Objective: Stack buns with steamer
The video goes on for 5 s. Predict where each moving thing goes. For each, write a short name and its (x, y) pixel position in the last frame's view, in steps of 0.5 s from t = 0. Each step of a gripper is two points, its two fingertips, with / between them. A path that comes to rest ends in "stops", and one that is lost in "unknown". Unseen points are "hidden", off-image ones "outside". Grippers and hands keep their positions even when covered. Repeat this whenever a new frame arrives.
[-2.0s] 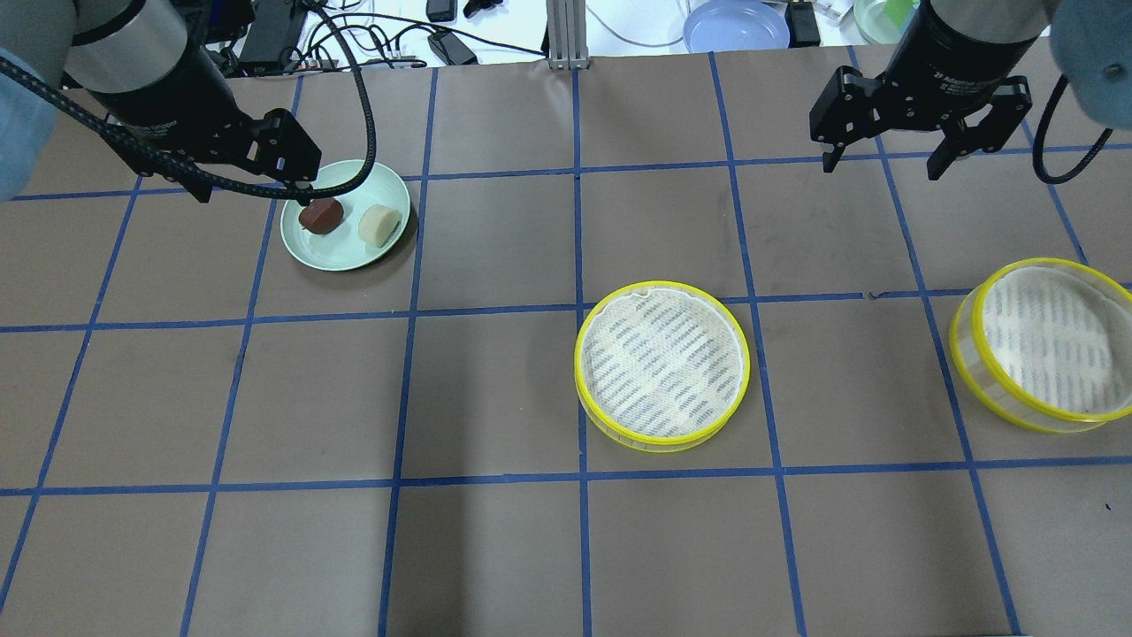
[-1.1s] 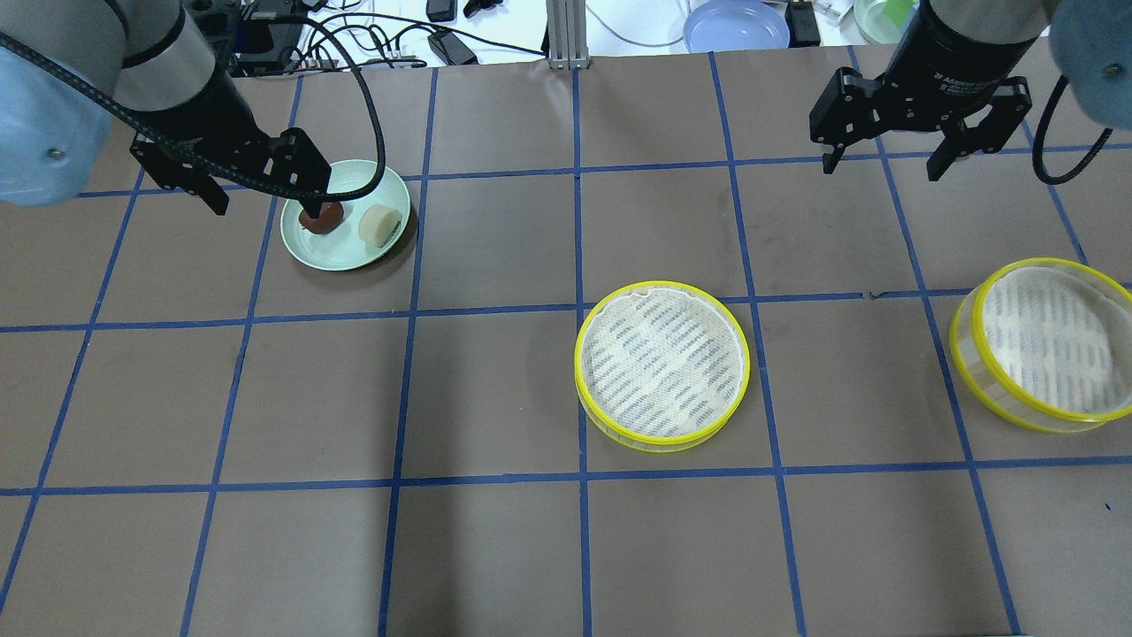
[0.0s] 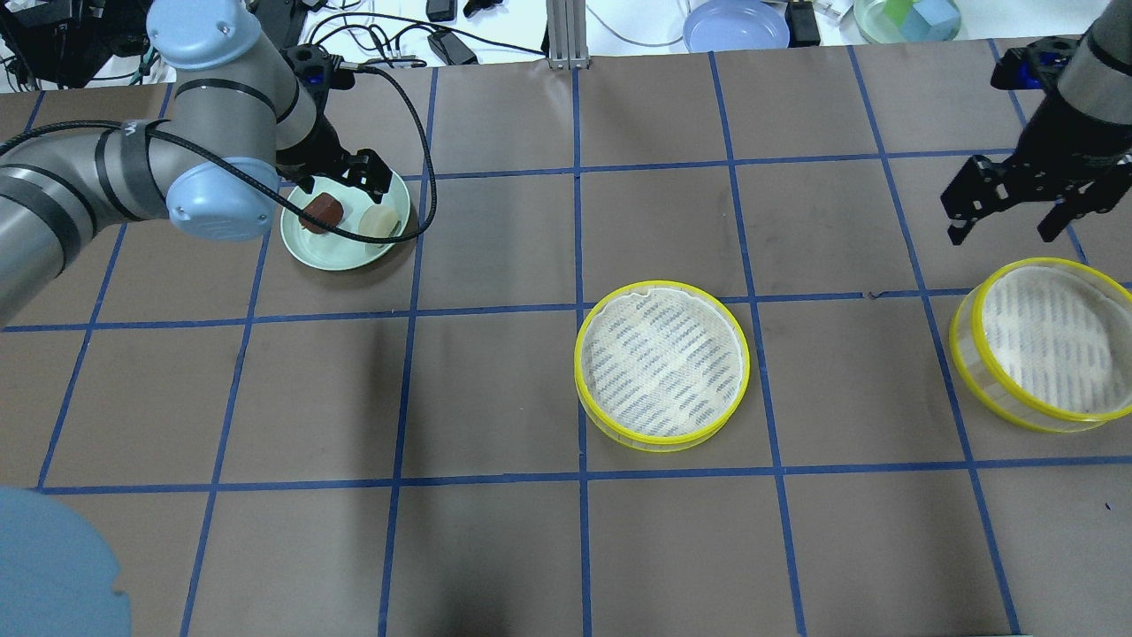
white bun: (377, 225) (377, 225) (377, 225) (376, 221) (372, 201) (471, 205) (577, 267) (615, 341) (610, 365) hidden hidden
yellow-rimmed steamer tray: (1047, 345) (1047, 345) (1047, 345) (1052, 344) (1079, 336) (1118, 308) (1130, 294) (1089, 286) (973, 275) (869, 285) (783, 310)
robot's left gripper: (315, 189)/(378, 197) (349, 199)/(395, 210) (360, 209)/(397, 219) (375, 216)/(381, 217) (366, 188)/(371, 189) (460, 182)/(464, 182) (589, 249)/(593, 248) (620, 331)/(624, 330) (600, 357)/(627, 352) (550, 319)/(617, 304) (451, 246)/(519, 230)
robot's right gripper: (956, 239)/(1041, 236) (1080, 276)/outside (1106, 318)/outside (1119, 325)/outside outside outside outside outside (1055, 241)/(1063, 239) (967, 272)/(974, 271) (837, 288)/(845, 288)

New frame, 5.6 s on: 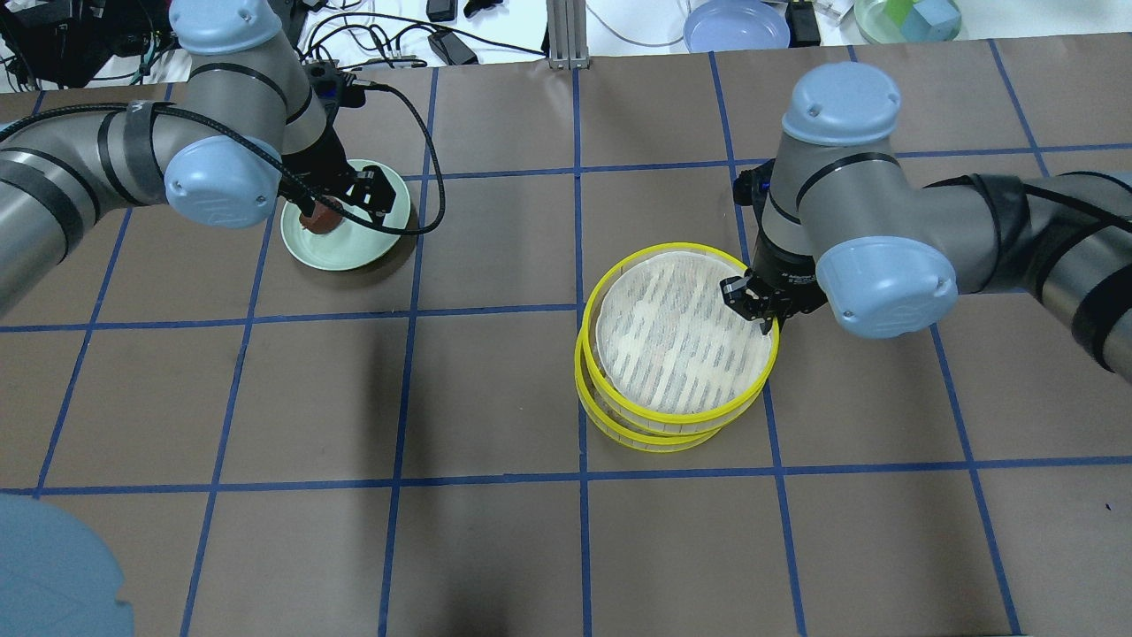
brown bun: (320, 216) (320, 216) (320, 216) (315, 217) (308, 212) (317, 193) (356, 184) (469, 231) (565, 290) (594, 338) (597, 359)
robot's left gripper: (315, 212)/(379, 221) (296, 199)/(350, 221) (300, 194)/(345, 223) (314, 206)/(344, 227) (314, 208)/(324, 214) (308, 183)/(316, 186) (359, 177)/(366, 177) (476, 220)/(482, 218) (569, 281)/(576, 278) (587, 343)/(593, 341) (598, 357)/(604, 355)
robot's right gripper: (766, 329)/(773, 328) (757, 334)/(764, 333) (753, 334)/(760, 333) (750, 334)/(757, 333) (744, 337)/(752, 335) (735, 335)/(762, 330) (734, 239)/(805, 229) (773, 156)/(869, 152) (773, 142)/(870, 145) stops

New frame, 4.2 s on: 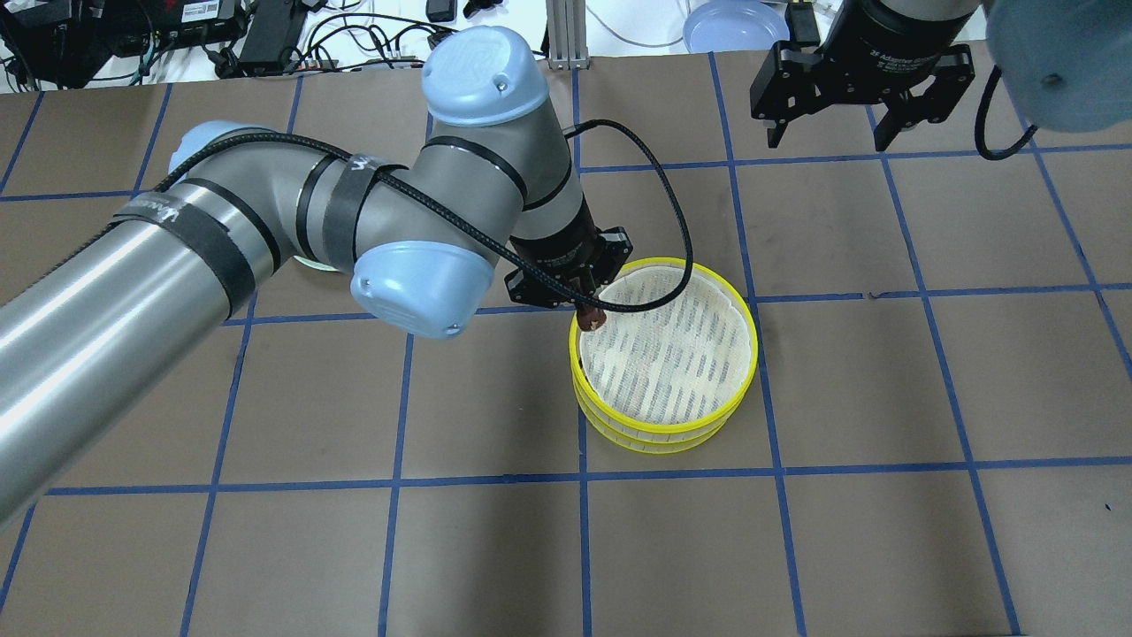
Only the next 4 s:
brown bun: (591, 315) (597, 354) (597, 359) (607, 360) (644, 364) stops
robot's left gripper: (583, 306)/(590, 303) (591, 354)/(598, 351) (598, 357)/(606, 354) (571, 365)/(630, 339) (542, 348)/(613, 321) (438, 258)/(519, 253) (285, 198)/(374, 190) (196, 196)/(287, 184) (194, 197)/(285, 185)

